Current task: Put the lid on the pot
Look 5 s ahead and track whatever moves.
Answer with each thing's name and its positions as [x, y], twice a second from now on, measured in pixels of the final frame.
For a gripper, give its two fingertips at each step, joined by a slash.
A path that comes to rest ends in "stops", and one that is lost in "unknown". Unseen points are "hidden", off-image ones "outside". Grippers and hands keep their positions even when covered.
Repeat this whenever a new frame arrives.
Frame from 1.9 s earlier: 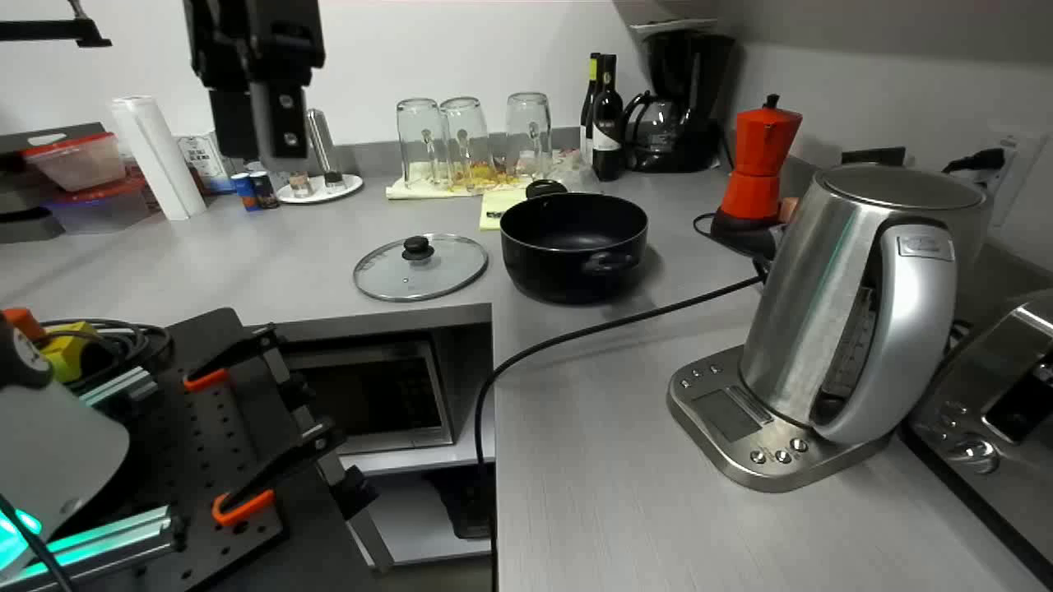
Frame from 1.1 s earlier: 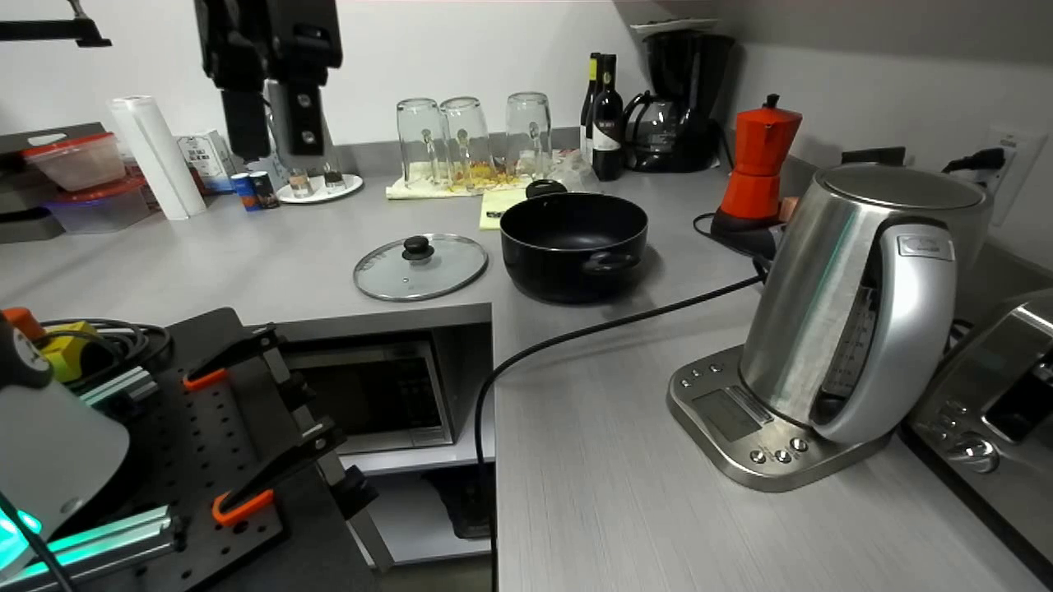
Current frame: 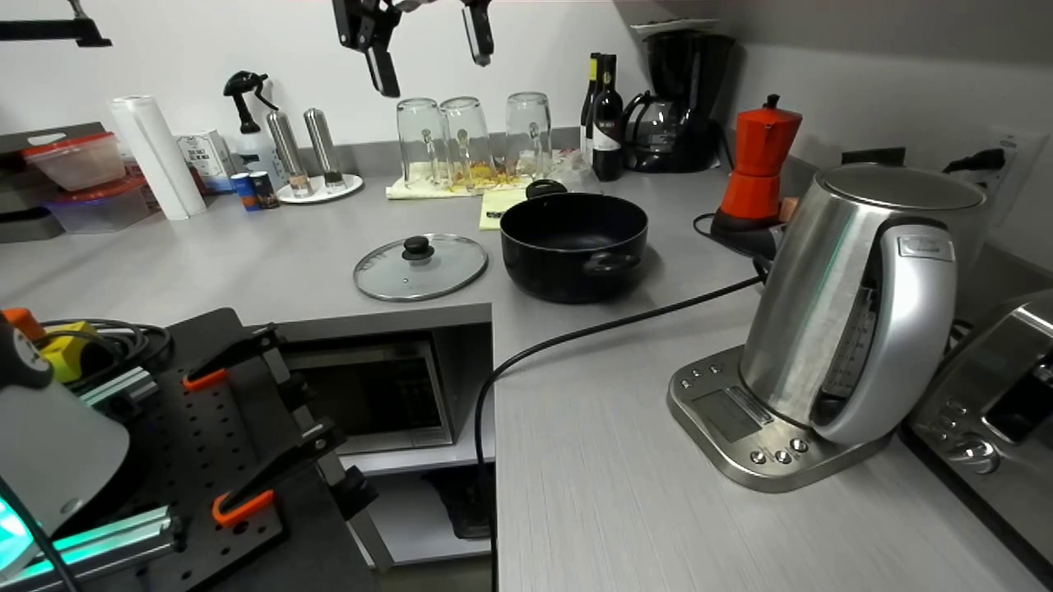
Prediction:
gripper: [484, 66]/[400, 99] [522, 61]/[445, 97] [519, 85]/[455, 118] [497, 114]/[445, 143] [475, 161]/[431, 185] [464, 187]/[426, 210] [460, 209]/[428, 231] [459, 224]/[432, 245] [449, 227]/[423, 247] [439, 226]/[414, 246] [434, 233]/[408, 252]

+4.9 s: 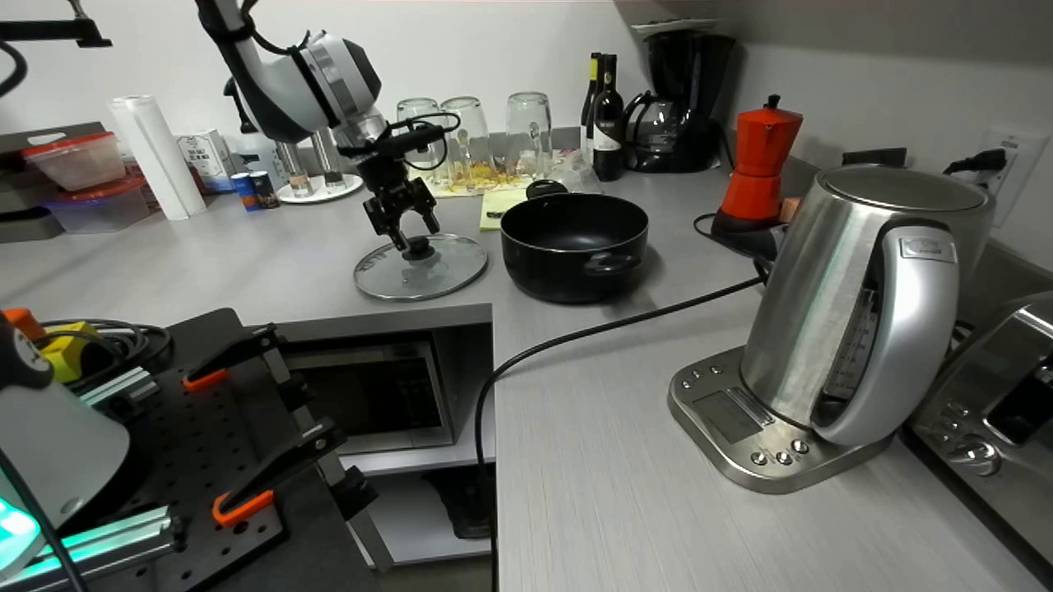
glass lid with black knob: [421, 266] [421, 266] [421, 266] [417, 263] [421, 238] [431, 215] [452, 199] [473, 183] [498, 176] [527, 177] [554, 180]
gripper: [435, 231]/[409, 250] [432, 240]/[409, 256] [429, 242]/[415, 252] [425, 239]/[411, 249] [430, 217]/[413, 226] [439, 186]/[419, 195] [456, 166]/[434, 176] [481, 155]/[456, 165] [507, 150]/[480, 160] [536, 149]/[508, 159] [567, 152]/[537, 162]

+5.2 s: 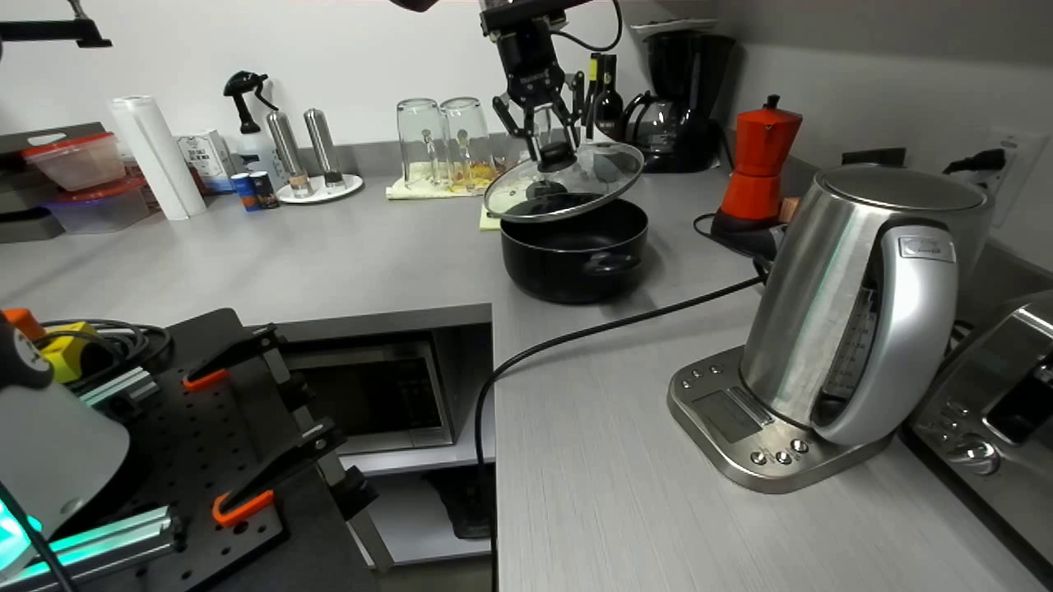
glass lid with black knob: [564, 181] [578, 185] [584, 191] [581, 198] [577, 203] [576, 209] [575, 212] stops
gripper: [573, 153]/[544, 163] [587, 158]/[558, 167] [595, 164]/[566, 173] [591, 172]/[564, 180] [589, 180]/[562, 187] [588, 184]/[561, 191] [588, 189]/[561, 195] [587, 194]/[560, 199] [590, 192]/[555, 199] [599, 181]/[547, 191] [600, 179]/[548, 188]

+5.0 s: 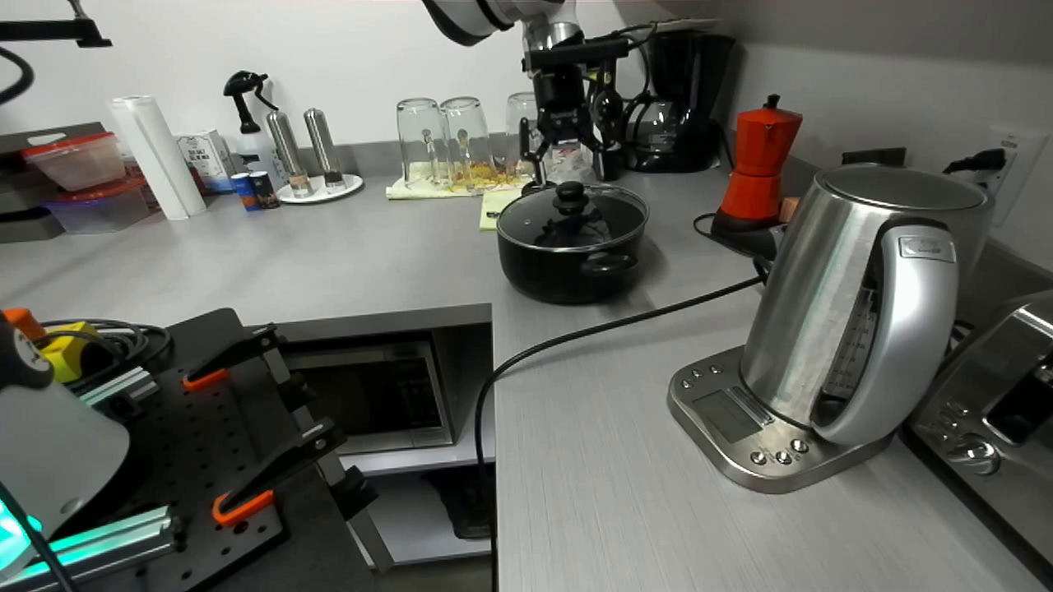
gripper: [600, 179]/[548, 188] [599, 177]/[547, 186] [596, 179]/[544, 187] [594, 188]/[547, 195] [585, 196]/[558, 200] stops

